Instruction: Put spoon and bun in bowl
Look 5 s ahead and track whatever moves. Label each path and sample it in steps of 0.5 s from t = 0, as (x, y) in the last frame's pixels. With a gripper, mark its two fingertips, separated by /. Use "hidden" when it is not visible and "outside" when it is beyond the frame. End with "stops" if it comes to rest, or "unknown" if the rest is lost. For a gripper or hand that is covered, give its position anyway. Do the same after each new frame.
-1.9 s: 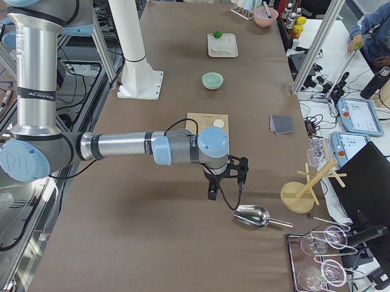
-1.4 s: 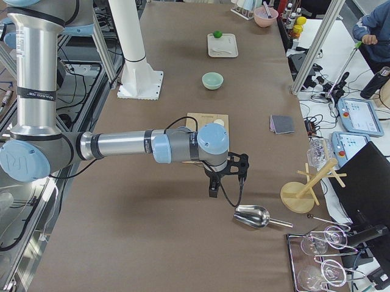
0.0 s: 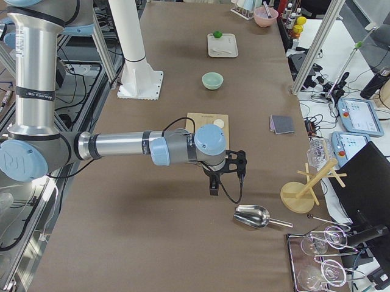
white round bun: (219, 123) (219, 123) (219, 123) (219, 123) (219, 123) (219, 123) (219, 123) (221, 116) (220, 105) (216, 87) (213, 79)
robot's left gripper: outside outside outside outside (228, 3)/(227, 8) (231, 16)/(230, 23) (231, 19)/(230, 25) stops
robot's right gripper: (216, 168)/(215, 190) (212, 169)/(213, 190) (210, 163)/(212, 184) (214, 140)/(215, 160) (222, 114)/(223, 128) (224, 111)/(224, 123) (219, 116)/(220, 126) (218, 120)/(218, 123) (222, 97)/(222, 98) (215, 76)/(215, 77) (214, 72)/(214, 76)

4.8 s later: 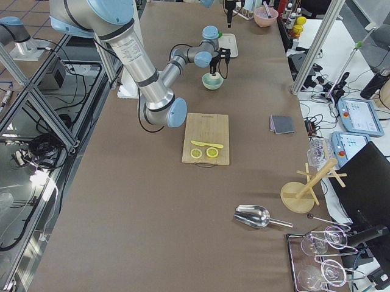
robot's left gripper: (231, 19)/(230, 25) (227, 29)/(227, 35) (224, 42)/(223, 48) (224, 46)/(223, 50) (224, 47)/(223, 51) (224, 48)/(223, 51) (226, 52)/(226, 52) (224, 62)/(223, 62) (218, 71)/(218, 71) (220, 70)/(219, 72) (229, 44)/(226, 50)
robot's right gripper: (214, 73)/(214, 75) (215, 70)/(214, 80) (215, 79)/(215, 91) (214, 81)/(213, 94) (214, 82)/(213, 95) (214, 82)/(214, 95) (217, 83)/(216, 97) (218, 91)/(218, 105) (220, 97)/(220, 112) (218, 99)/(218, 113) (221, 107)/(221, 122)

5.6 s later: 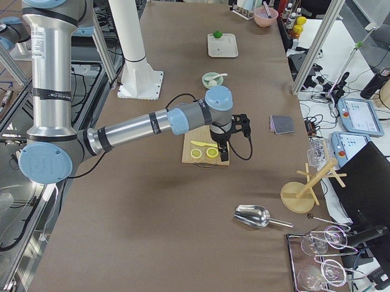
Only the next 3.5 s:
robot's left gripper: (236, 3)/(232, 9) outside outside outside outside stops
robot's right gripper: (220, 141)/(224, 159) (213, 163)/(218, 183) (210, 173)/(215, 194) (206, 175)/(210, 196) (205, 177)/(210, 198) (205, 177)/(209, 199) (203, 179)/(207, 200) (202, 180)/(205, 202)

